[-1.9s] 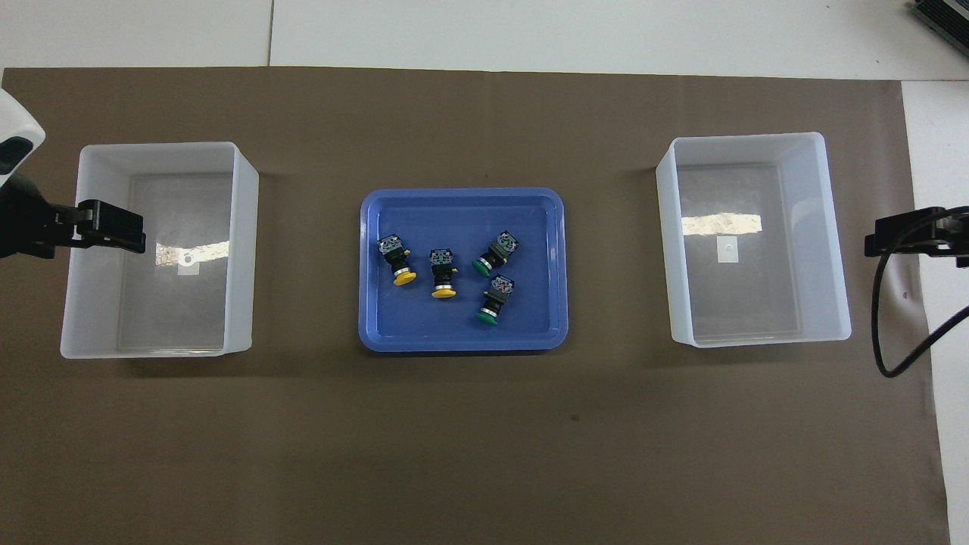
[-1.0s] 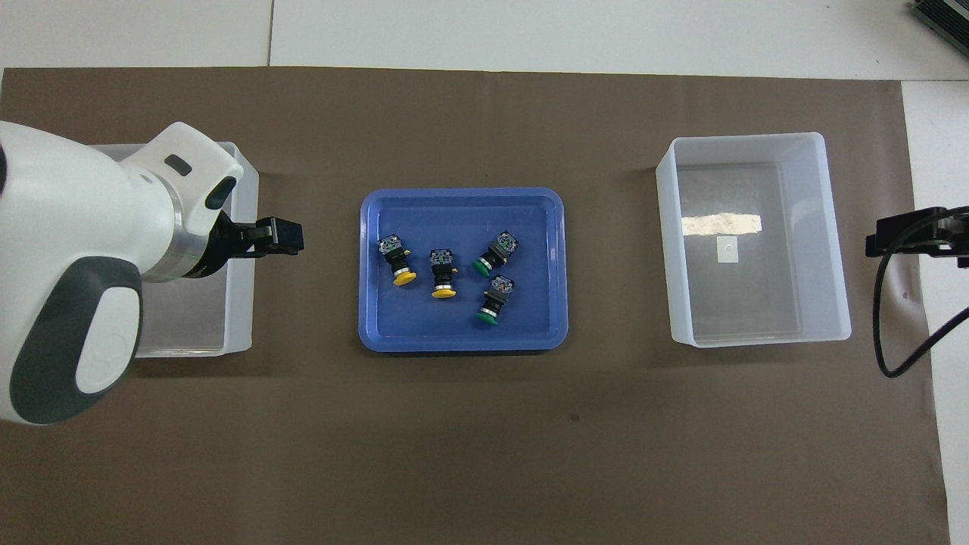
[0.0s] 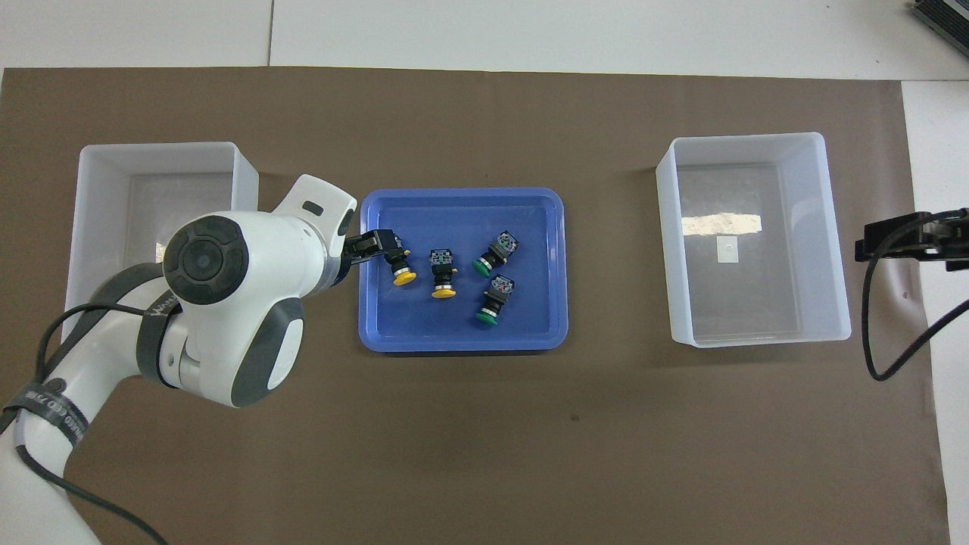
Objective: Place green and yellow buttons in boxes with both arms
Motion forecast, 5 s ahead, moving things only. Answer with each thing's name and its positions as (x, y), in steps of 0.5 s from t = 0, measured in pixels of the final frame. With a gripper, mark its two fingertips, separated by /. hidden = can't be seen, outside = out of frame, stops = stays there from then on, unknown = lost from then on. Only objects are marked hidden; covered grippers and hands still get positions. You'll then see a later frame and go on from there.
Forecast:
yellow push button: (397, 259) (397, 259) (399, 259) (399, 259) (397, 258) (373, 229) (279, 192) (205, 207) (191, 257) stops
robot's left gripper: (380, 243)/(325, 262) (410, 254)/(359, 272) (422, 257)/(378, 273) (416, 257)/(385, 269) (407, 258)/(391, 264) (396, 235)/(379, 242) (287, 182)/(267, 190) (195, 216)/(175, 218) (203, 259)/(176, 262) (191, 232)/(135, 236) (251, 203)/(193, 213)
robot's right gripper: (948, 260)/(862, 251) (946, 260)/(860, 251) (946, 260)/(860, 252) (946, 261)/(860, 252) (947, 261)/(861, 252) (909, 257)/(824, 244) (734, 233)/(664, 214) (588, 232)/(535, 208) (537, 250)/(488, 229) (527, 257)/(478, 238) (527, 260)/(479, 244)

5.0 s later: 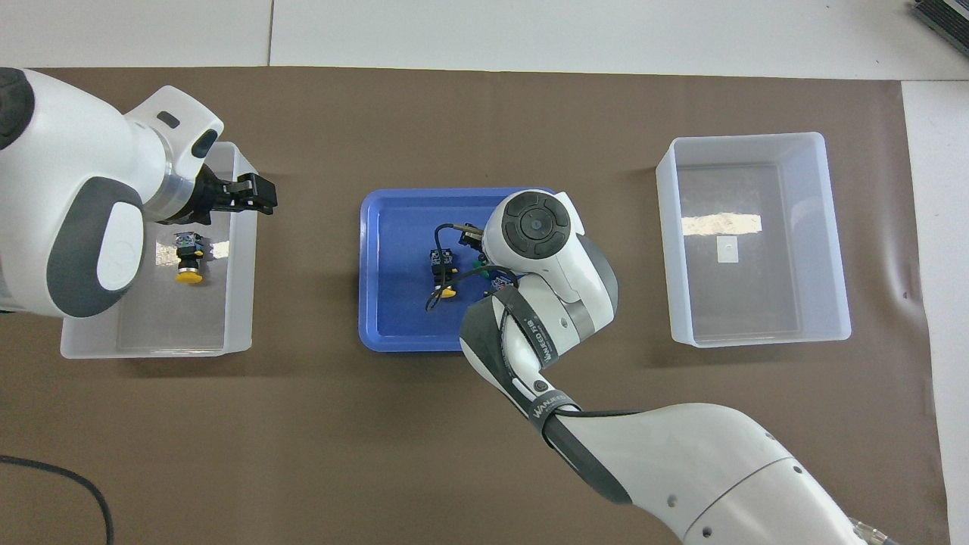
yellow push button: (442, 272) (442, 272) (442, 272) (442, 272) hidden hidden (422, 241) (273, 192) (158, 205) (145, 245) (155, 251)
green push button: (495, 253) (498, 254) (540, 225) (679, 211) (748, 231) (745, 251) (737, 254) stops
robot's left gripper: (263, 204)/(205, 215) (326, 212)/(275, 225) (345, 220)/(298, 235) (424, 257)/(379, 270) (465, 275)/(424, 286) (457, 273)/(434, 279) (431, 243)/(413, 249) (280, 188)/(259, 195) (141, 204)/(120, 206) (157, 254)/(137, 256) (166, 257)/(146, 260)
robot's right gripper: (527, 260)/(480, 244) (514, 254)/(492, 246) (562, 223)/(538, 212) (709, 200)/(681, 192) (777, 229)/(751, 226) (768, 249)/(738, 244) (777, 226)/(718, 216) (621, 257)/(565, 235) (539, 281)/(488, 262) (521, 296)/(471, 281) (511, 296)/(480, 288)

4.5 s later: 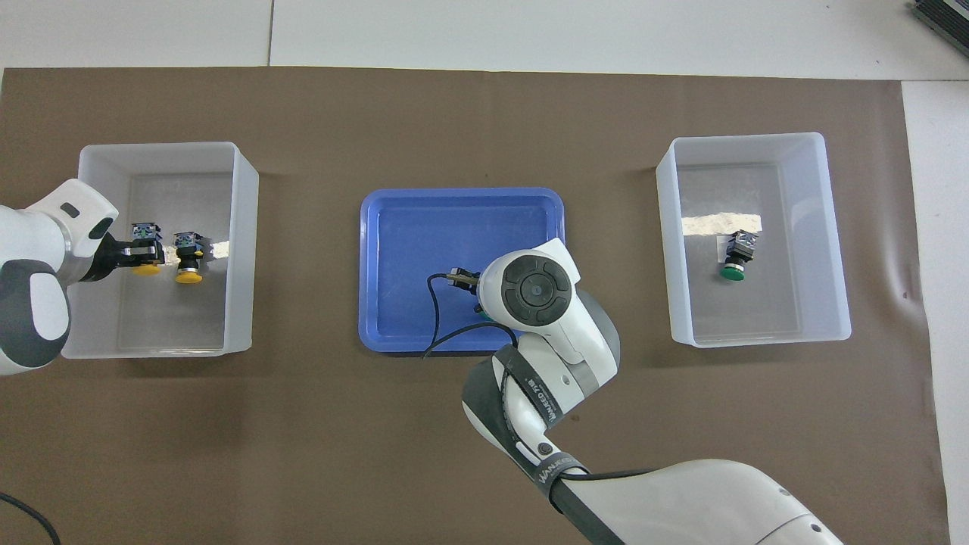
green push button: hidden hidden (506, 269) (661, 237) (758, 232) (768, 258) (778, 260) stops
robot's left gripper: (158, 255)/(138, 258) (168, 256)/(146, 259) (156, 228)/(99, 235) (103, 210)/(34, 219) (116, 231)/(35, 243) (132, 242)/(49, 253) (128, 224)/(45, 233) (123, 210)/(39, 219) (125, 223)/(40, 232) stops
robot's right gripper: (521, 296)/(470, 282) (510, 295)/(482, 288) (522, 265)/(498, 257) (687, 206)/(658, 200) (776, 226)/(749, 225) (774, 254)/(745, 254) (807, 231)/(748, 228) (877, 213)/(806, 206) (961, 252)/(876, 240) outside/(887, 261) (964, 277)/(877, 266)

